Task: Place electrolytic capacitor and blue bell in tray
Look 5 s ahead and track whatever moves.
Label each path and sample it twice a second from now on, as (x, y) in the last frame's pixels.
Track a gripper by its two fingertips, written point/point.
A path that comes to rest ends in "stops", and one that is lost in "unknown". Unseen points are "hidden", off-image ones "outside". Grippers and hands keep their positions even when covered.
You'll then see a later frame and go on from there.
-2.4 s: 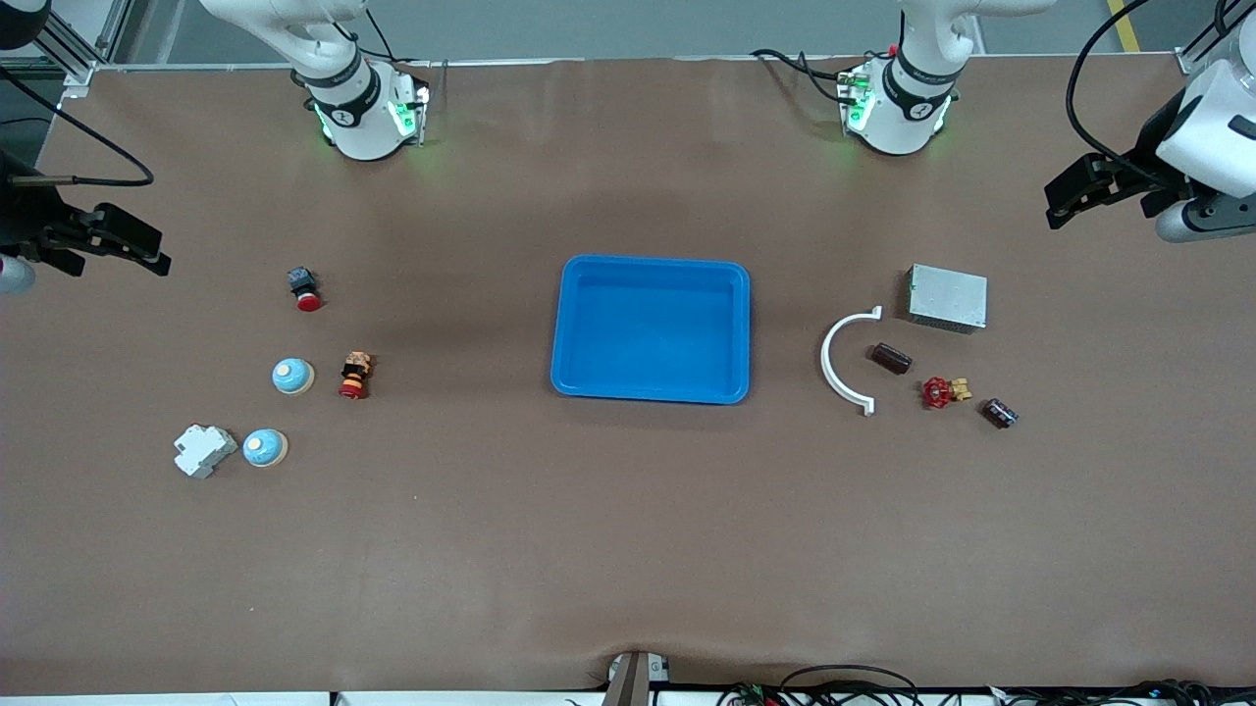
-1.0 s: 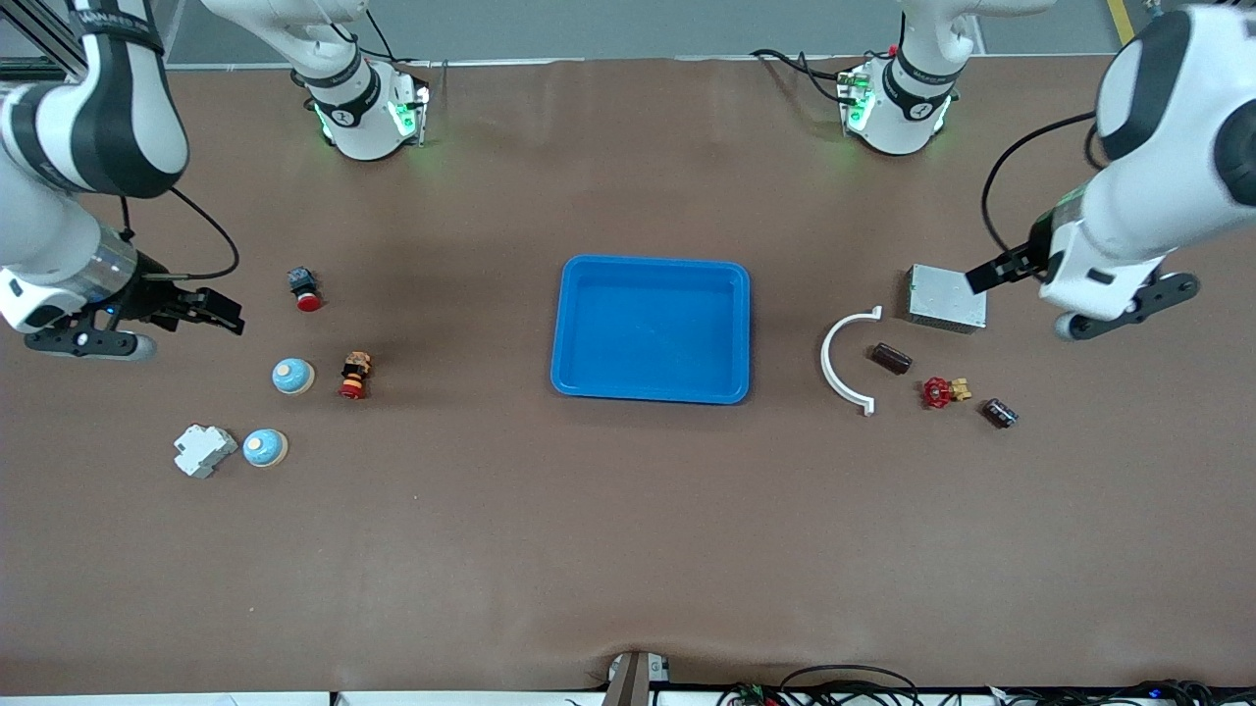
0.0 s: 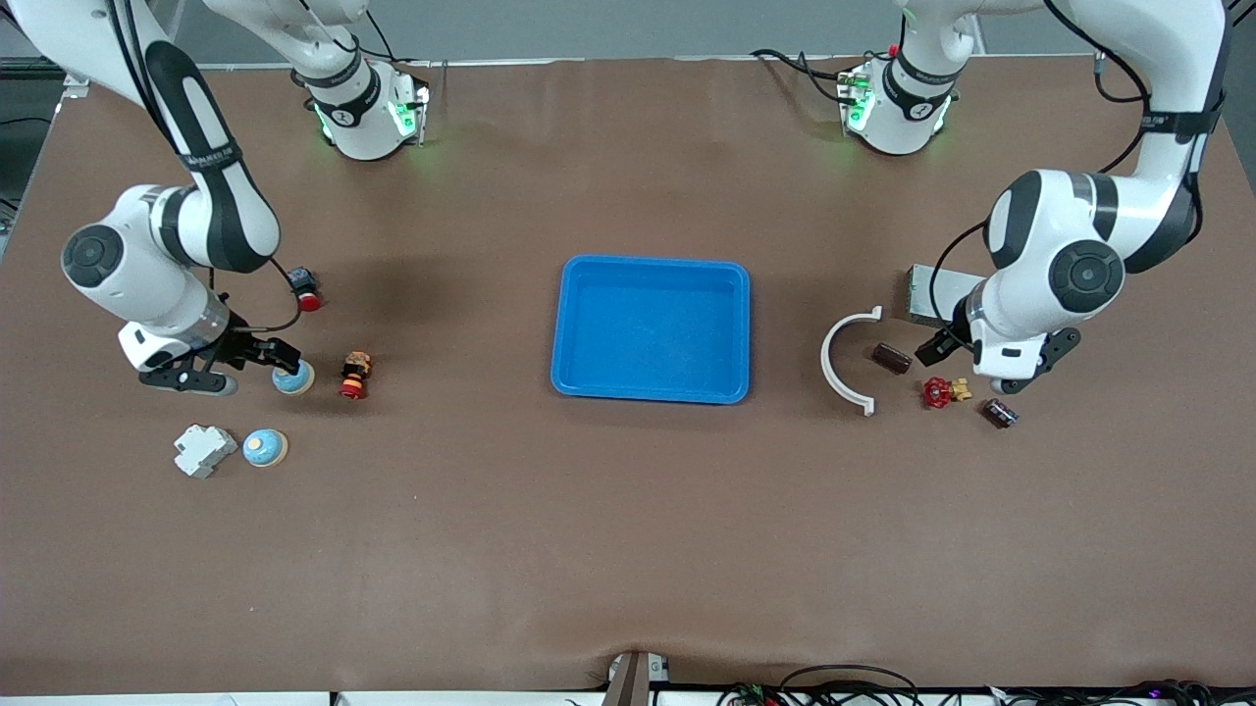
blue bell: (292, 375) (292, 375) (292, 375) (292, 375) (299, 369) (332, 344) (392, 315) (479, 295) (537, 295) (575, 302) (604, 307)
dark brown electrolytic capacitor: (891, 357) (891, 357) (891, 357) (891, 357) (884, 357) (831, 338) (770, 321) (722, 317) (707, 318) stops
robot's left gripper: (925, 352)/(967, 317) (903, 375)/(931, 341) (892, 378)/(912, 352) (890, 370)/(902, 354) (894, 372)/(904, 360) (844, 353)/(854, 340) (767, 327)/(776, 314) (716, 326)/(724, 312) (704, 323)/(712, 309) (706, 331)/(718, 308) (734, 375)/(752, 327)
robot's right gripper: (242, 365)/(293, 370) (261, 376)/(309, 381) (269, 379)/(315, 384) (270, 378)/(317, 383) (279, 377)/(311, 381) (292, 351)/(326, 359) (383, 308)/(416, 323) (465, 287)/(495, 305) (539, 290)/(565, 311) (570, 300)/(593, 323) (592, 299)/(614, 322)

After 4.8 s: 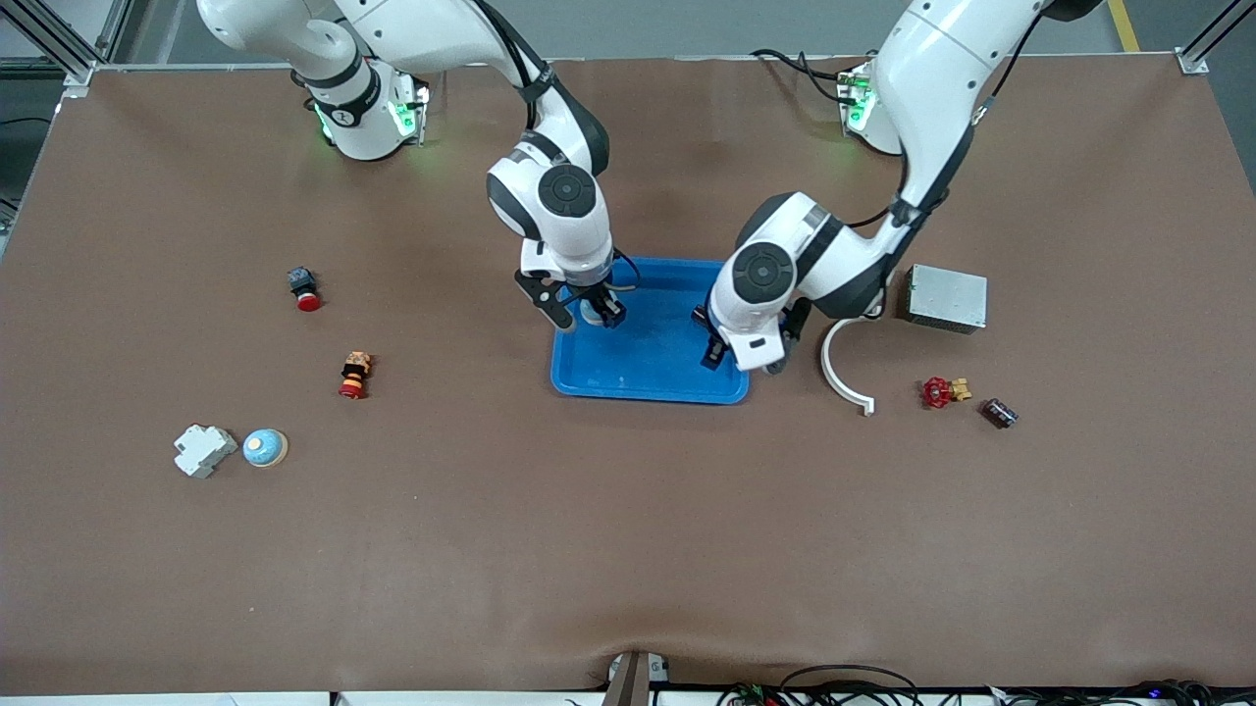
black electrolytic capacitor: (999, 414) (999, 414) (999, 414) hidden hidden (999, 414) (999, 414) (999, 414) (992, 414) (950, 411) (879, 403)
robot's left gripper: (711, 353)/(730, 313) (790, 400)/(804, 348) (893, 430)/(912, 379) (940, 432)/(967, 387) (945, 441)/(972, 399) (974, 440)/(1003, 399) (987, 431)/(1018, 392) (990, 419)/(1005, 401) (990, 421)/(1002, 407) (944, 417)/(957, 403) (871, 409)/(882, 394)
robot's right gripper: (584, 299)/(606, 322) (597, 300)/(619, 323) (605, 302)/(626, 325) (606, 300)/(628, 325) (598, 296)/(629, 329) (518, 297)/(561, 330) (380, 356)/(435, 378) (248, 385)/(309, 395) (172, 404)/(234, 409) (169, 426)/(227, 430) (200, 438)/(252, 443)

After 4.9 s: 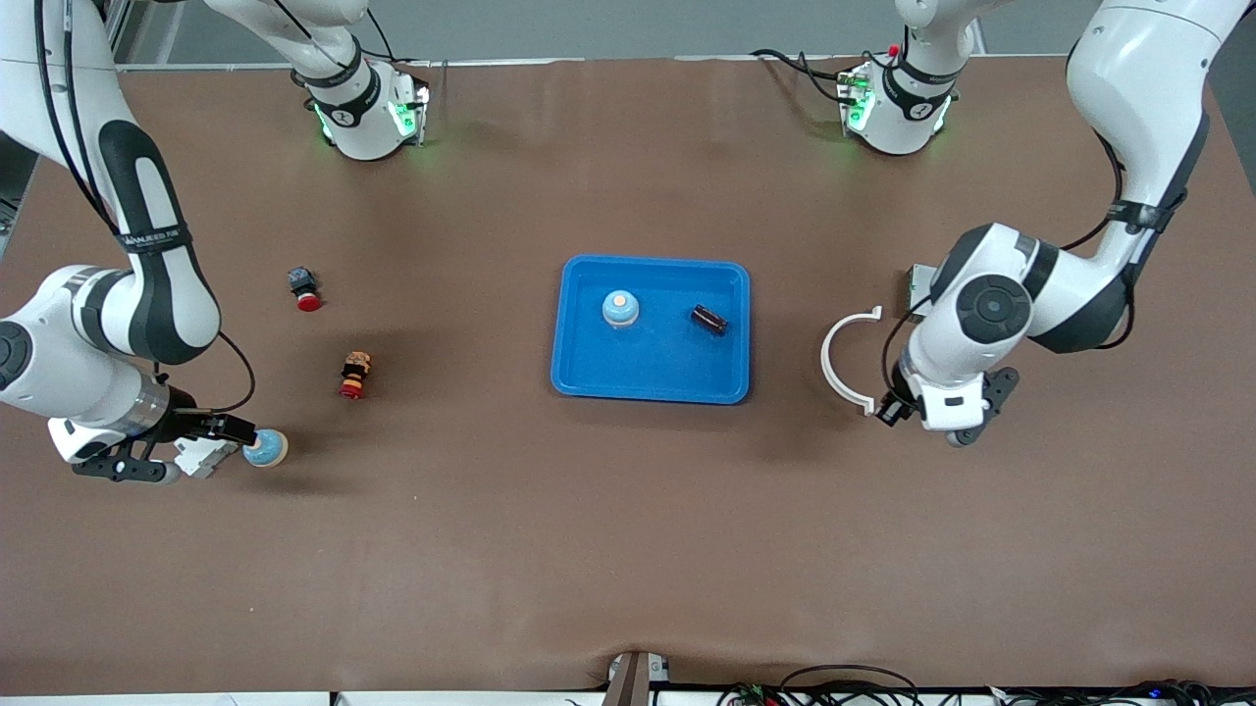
blue bell: (265, 447) (265, 447) (265, 447) (266, 448) (272, 447) (288, 442) (369, 412) (455, 380) (533, 347) (576, 334) (603, 350)
black electrolytic capacitor: (897, 404) (835, 402) (772, 392) (725, 380) (701, 369) stops
robot's left gripper: (890, 411)/(901, 396) (824, 414)/(835, 398) (758, 406)/(769, 390) (716, 388)/(725, 372) (695, 371)/(702, 355) (695, 369)/(702, 353) (691, 379)/(705, 347) (701, 411)/(726, 364) (781, 407)/(825, 364) (896, 385)/(956, 348) (985, 350)/(1058, 317)
robot's right gripper: (197, 434)/(249, 439) (212, 446)/(263, 451) (235, 446)/(284, 450) (239, 445)/(287, 450) (257, 448)/(289, 453) (267, 438)/(300, 444) (325, 409)/(357, 423) (432, 374)/(462, 394) (524, 331)/(551, 354) (563, 318)/(588, 342) (595, 336)/(617, 360)

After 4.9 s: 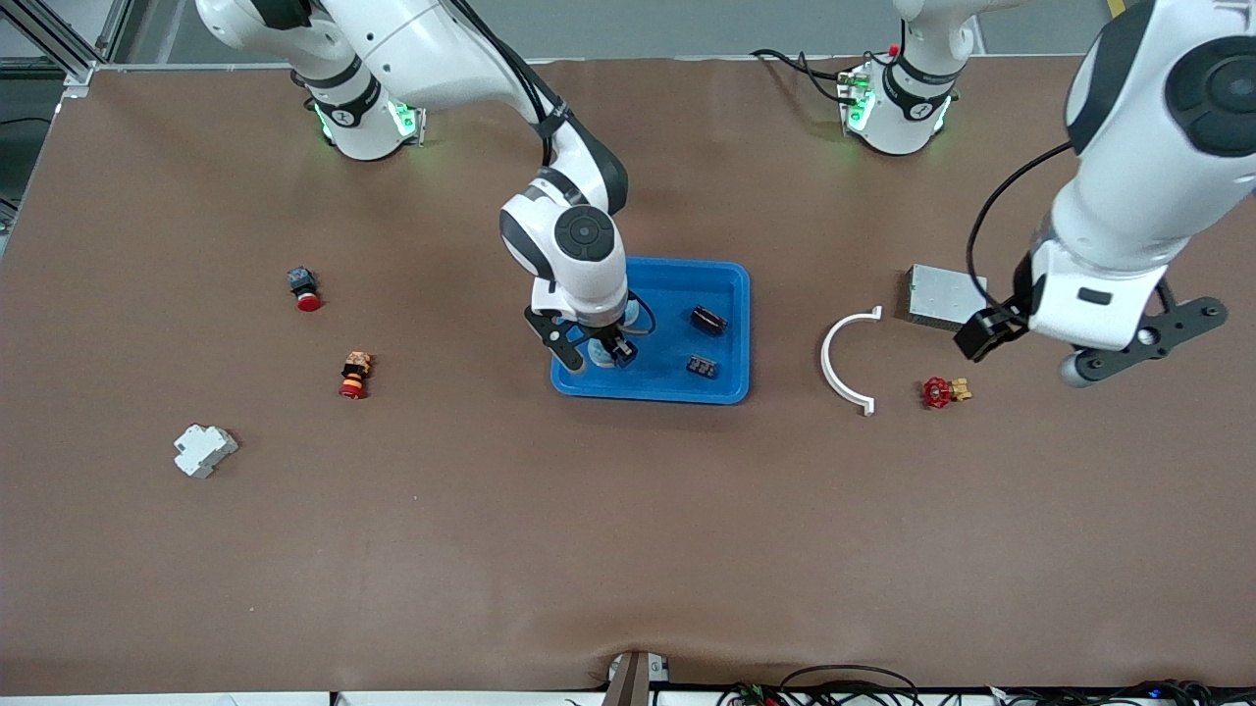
robot's left gripper: (973, 355)/(1044, 320) (1039, 321)/(1117, 294) (1046, 313)/(1129, 291) (1057, 293)/(1145, 275) (1080, 261)/(1167, 250) (1070, 235)/(1157, 225) stops
robot's right gripper: (594, 335)/(615, 359) (598, 340)/(619, 365) (601, 347)/(622, 372) (603, 348)/(624, 373) (596, 344)/(627, 379) (589, 346)/(620, 383) (516, 341)/(560, 374) (402, 363)/(458, 388) (277, 349)/(343, 365) (164, 346)/(236, 352) (117, 336)/(194, 339)

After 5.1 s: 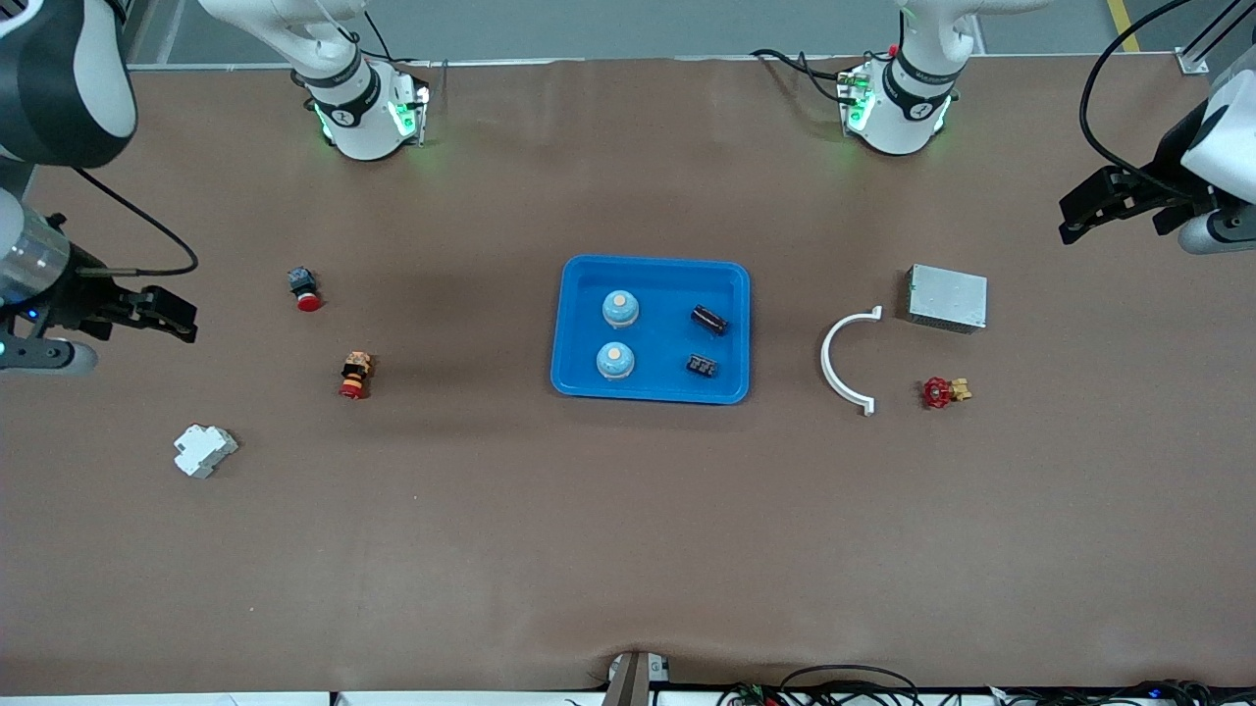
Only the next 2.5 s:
robot's right gripper: (112, 332)/(190, 335) (71, 311)/(150, 312) (63, 302)/(143, 304) (81, 288)/(157, 287) (77, 285)/(153, 283) (69, 282)/(146, 280)

